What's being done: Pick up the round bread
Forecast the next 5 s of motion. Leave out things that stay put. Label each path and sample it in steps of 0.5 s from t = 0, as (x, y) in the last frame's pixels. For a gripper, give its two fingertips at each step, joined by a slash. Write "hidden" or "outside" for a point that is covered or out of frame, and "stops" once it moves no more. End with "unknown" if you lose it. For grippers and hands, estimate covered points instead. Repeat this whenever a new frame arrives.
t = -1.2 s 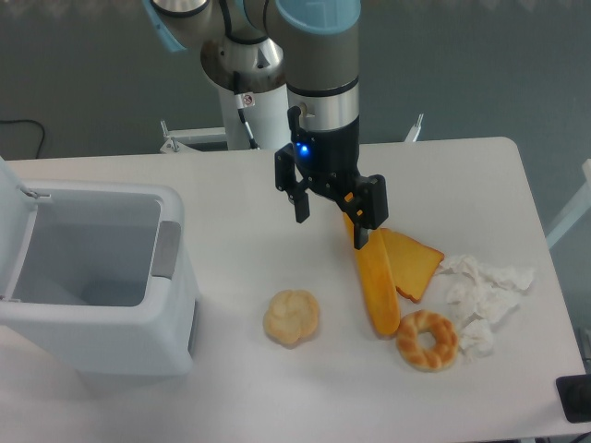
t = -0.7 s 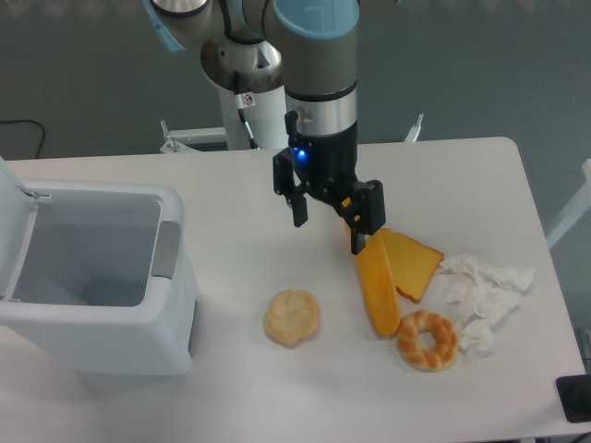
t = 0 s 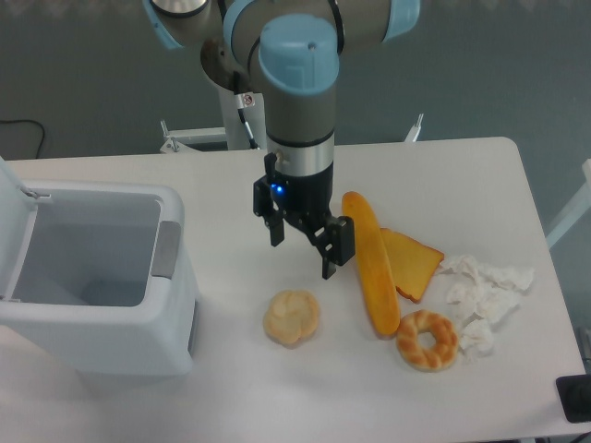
gripper: (328, 273)/(280, 243) (315, 301)/(272, 268) (322, 302)/(275, 277) (341, 299)/(289, 287) (352, 295)/(300, 285) (355, 288)/(303, 287) (350, 293)/(301, 299) (334, 307)/(286, 314) (327, 313)/(288, 318) (329, 317)/(290, 322) (328, 318)/(291, 323)

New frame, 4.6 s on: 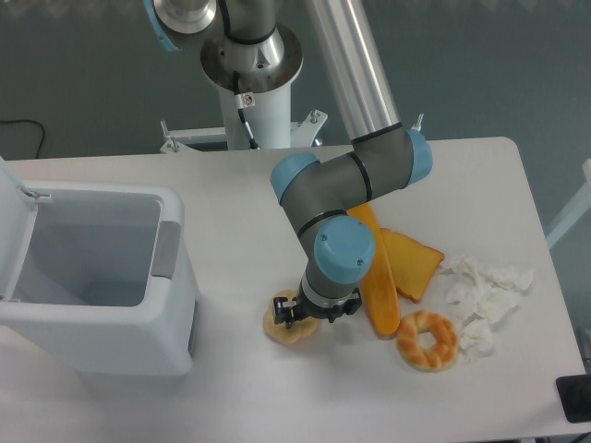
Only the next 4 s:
round bread roll: (292, 317) (295, 317) (298, 312) (302, 306) (308, 296) (330, 275) (324, 258) (315, 246) (312, 241)
gripper: (329, 318)/(290, 323) (325, 319)/(295, 323) (309, 322)/(307, 322) (310, 315)/(310, 315) (322, 300)/(322, 300) (339, 278)/(339, 278) (326, 262)/(326, 262) (313, 248)/(313, 248) (312, 245)/(312, 245)

